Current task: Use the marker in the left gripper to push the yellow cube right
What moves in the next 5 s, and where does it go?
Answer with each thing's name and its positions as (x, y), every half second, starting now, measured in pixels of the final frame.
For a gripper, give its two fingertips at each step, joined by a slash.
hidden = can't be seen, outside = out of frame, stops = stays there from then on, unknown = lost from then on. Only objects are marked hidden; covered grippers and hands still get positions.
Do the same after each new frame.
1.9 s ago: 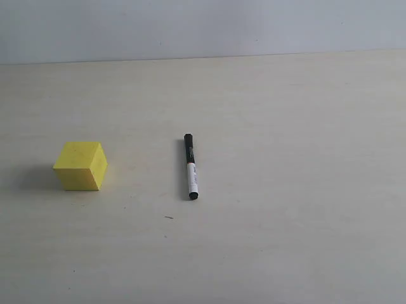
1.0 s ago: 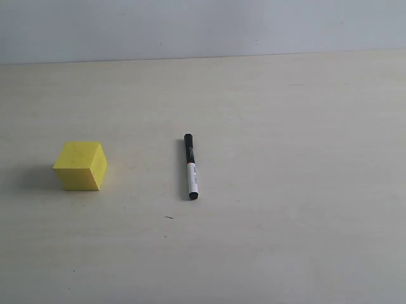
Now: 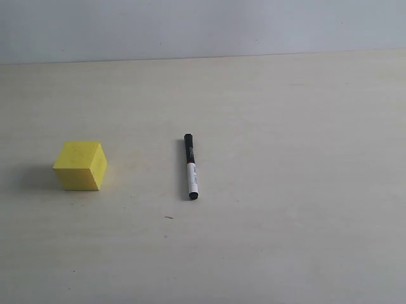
robot's left gripper: outside outside outside (111, 93)/(112, 93) (136, 102)/(136, 102) (136, 101)/(137, 101) (140, 91)/(153, 94) (159, 134)/(186, 137) (183, 161)/(210, 163) (180, 172)/(206, 173) (184, 179)/(200, 180)

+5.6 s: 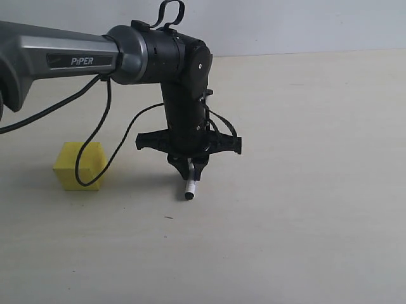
black and white marker: (192, 167) (190, 166) (154, 102) hidden hidden hidden (1, 163) (55, 158) (59, 160) (78, 160) (125, 159)
yellow cube: (81, 166) (81, 166) (81, 166) (81, 166) (81, 166) (81, 166) (81, 166) (123, 167) (137, 167) (170, 167) (200, 160)
robot's left gripper: (187, 178)/(198, 179) (184, 180)/(198, 182) (136, 114)/(148, 120) outside outside outside outside (38, 151)/(33, 162) (65, 154)/(60, 165) (52, 159)/(47, 170) (90, 153)/(85, 164)

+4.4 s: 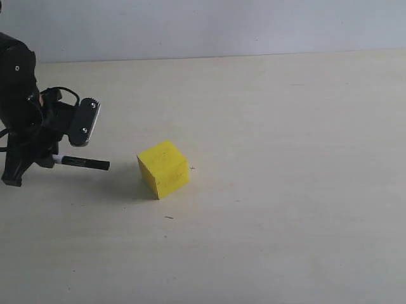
black and white marker: (67, 160) (121, 158) (144, 164) (135, 155) (127, 153) (135, 162) (145, 164) (157, 164) (184, 162) (174, 159) (200, 159)
yellow cube: (163, 169) (200, 160) (200, 160) (200, 160) (203, 160) (207, 161) (221, 162) (238, 163) (252, 160) (259, 158) (281, 159)
robot's left gripper: (52, 156)/(47, 167) (105, 153)/(100, 163) (105, 154)/(100, 165) (104, 150)/(99, 161) (134, 159)/(129, 169) (122, 160)/(118, 170) (85, 163)/(83, 173) (155, 163)/(153, 174) (150, 162)/(148, 173) (142, 158)/(142, 168) (183, 169)/(182, 180)

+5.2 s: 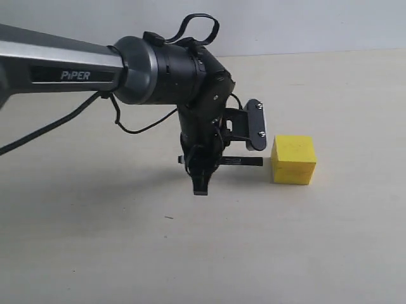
black and white marker: (220, 160) (224, 169) (243, 155) (232, 157) (208, 152) (187, 149) (195, 161) (193, 162) (191, 163) (189, 167) (187, 170)
yellow cube: (293, 160) (305, 160) (315, 160) (321, 161) (324, 162) stops
robot's left gripper: (207, 159)/(206, 170) (206, 164)/(205, 175) (226, 153)/(226, 164) (242, 171)/(242, 183) (180, 153)/(188, 160) (178, 166)/(189, 168) (192, 175)/(205, 176) (188, 177)/(200, 177) (185, 177)/(197, 176) (185, 178)/(196, 178) (182, 183)/(194, 183)

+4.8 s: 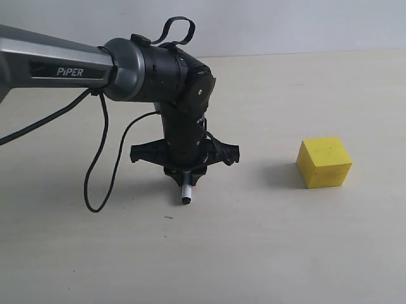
robot's left gripper: (182, 183)/(194, 183) (182, 183)/(194, 183) (177, 183)/(199, 183) (179, 128)/(202, 133) (154, 108)/(154, 108) (38, 78)/(39, 78) (30, 75)/(31, 75) outside outside outside outside

